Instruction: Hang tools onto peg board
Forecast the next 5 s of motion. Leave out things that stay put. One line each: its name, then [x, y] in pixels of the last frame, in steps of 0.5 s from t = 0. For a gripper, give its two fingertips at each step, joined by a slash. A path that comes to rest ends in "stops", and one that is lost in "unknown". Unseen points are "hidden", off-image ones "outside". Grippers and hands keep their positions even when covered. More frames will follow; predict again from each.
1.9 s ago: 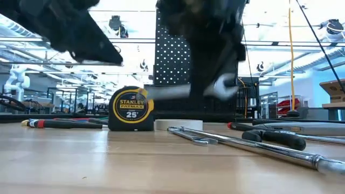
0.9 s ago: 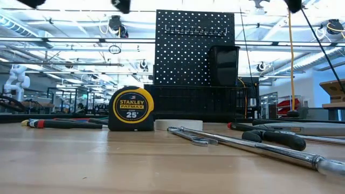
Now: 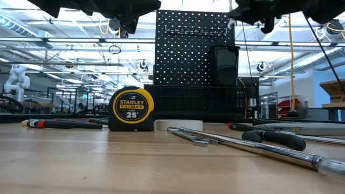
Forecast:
silver combination wrench: [232, 16] [232, 19] [230, 27] [228, 35] [228, 37] hidden hidden hidden hidden hidden hidden
robot's left gripper: [160, 4]/outside [159, 10]/[157, 5] [158, 11]/[156, 7] [157, 14]/[155, 10] [156, 18]/[154, 14] [156, 19]/[154, 15] [149, 9]/[146, 4] outside outside outside outside
robot's right gripper: [226, 20]/[227, 20] [227, 21]/[227, 21] [225, 32]/[225, 32] [223, 38]/[223, 38] [222, 40]/[224, 41] [222, 34]/[228, 36] [209, 14]/[210, 21] outside outside outside/[341, 95] outside/[343, 136]

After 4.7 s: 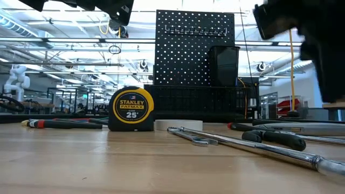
black and yellow tape measure: [131, 109] [131, 108] [131, 108] [131, 108] [131, 108] [132, 108] [132, 108] [130, 108] [117, 108] stops
black and red screwdriver: [66, 124] [66, 124] [66, 124] [66, 124] [66, 124] [66, 124] [66, 124] [64, 124] [58, 123] stops
robot's left gripper: outside [170, 27]/[167, 24] [179, 99]/[179, 100] [177, 111]/[177, 111] [177, 116]/[177, 116] [177, 109]/[177, 109] [165, 114]/[165, 114] [149, 132]/[149, 133] [131, 127]/[131, 128] [153, 110]/[153, 111] [171, 128]/[171, 128]
robot's right gripper: [340, 113]/[335, 115] outside/[341, 132] [311, 118]/[303, 122] [289, 112]/[283, 117] [236, 81]/[234, 92] [224, 79]/[224, 89] [224, 79]/[223, 88] [222, 79]/[222, 89] [221, 80]/[221, 88] [216, 79]/[216, 87] [208, 79]/[210, 85]

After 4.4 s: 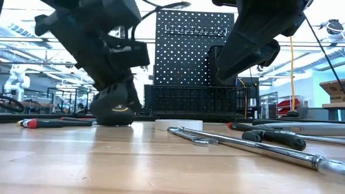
silver combination wrench: [191, 137] [187, 137] [182, 137] [178, 137] [178, 133] [179, 129] [181, 128] [184, 128] [187, 130] [193, 134] [210, 130]
long chrome socket bar: [249, 147] [253, 147] [257, 148] [261, 148] [260, 148] [257, 148] [251, 146] [251, 145] [252, 145] [252, 145] [282, 148]
black-handled pliers: [273, 138] [273, 138] [273, 138] [273, 138] [273, 138] [273, 138] [273, 138] [273, 138] [273, 138] [275, 138] [296, 138]
robot's left gripper: [141, 110]/[141, 111] [171, 124]/[171, 124] [169, 132]/[168, 132] [178, 110]/[178, 111] [178, 126]/[178, 126] [169, 140]/[169, 140] [167, 144]/[167, 145] [166, 145]/[166, 145] [165, 145]/[165, 146] [164, 141]/[164, 142] [158, 100]/[158, 101]
robot's right gripper: [219, 80]/[219, 88] [208, 79]/[210, 85] [206, 78]/[208, 85] [207, 130]/[210, 129] [192, 117]/[196, 119] [181, 108]/[187, 113] [172, 124]/[184, 131] [174, 133]/[187, 141] [187, 165]/[200, 167] [207, 166]/[209, 166] [222, 147]/[222, 147]

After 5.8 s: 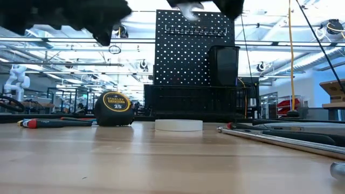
silver combination wrench: [185, 4] hidden hidden hidden hidden [144, 5] [144, 11] [153, 11] [200, 13] [224, 13] [230, 17]
robot's left gripper: [131, 9]/[127, 3] outside outside outside outside outside outside [141, 4]/outside [136, 9]/outside outside [133, 2]/outside
robot's right gripper: [170, 13]/[170, 13] outside outside outside outside outside/[135, 9] [129, 13]/[131, 15] [138, 13]/[138, 13] [195, 15]/[195, 16] [220, 3]/[220, 4] [225, 16]/[225, 16]

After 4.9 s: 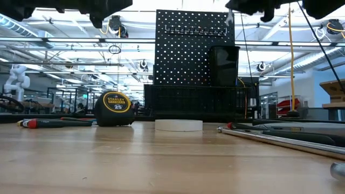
silver combination wrench: [230, 13] [230, 30] [229, 37] hidden hidden hidden hidden hidden hidden hidden hidden
robot's left gripper: [133, 2]/outside [133, 2]/outside [133, 2]/outside [133, 3]/outside [133, 4]/outside outside [190, 16]/[184, 10] outside outside outside outside
robot's right gripper: [224, 11]/[224, 11] [224, 31]/[225, 31] [225, 37]/[225, 38] [222, 44]/[226, 45] [221, 34]/[231, 36] [209, 0]/[210, 13] [264, 18]/[252, 51] outside outside outside outside

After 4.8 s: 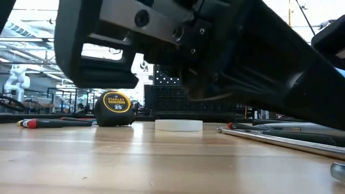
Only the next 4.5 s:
large silver wrench: [340, 171] [339, 171] [337, 171] [336, 171] [336, 171] [332, 167] [330, 134] [332, 75] hidden hidden
robot's left gripper: outside outside outside [339, 182]/[339, 182] [337, 185]/[337, 185] [334, 187]/[334, 187] [307, 78]/[309, 73] outside outside outside

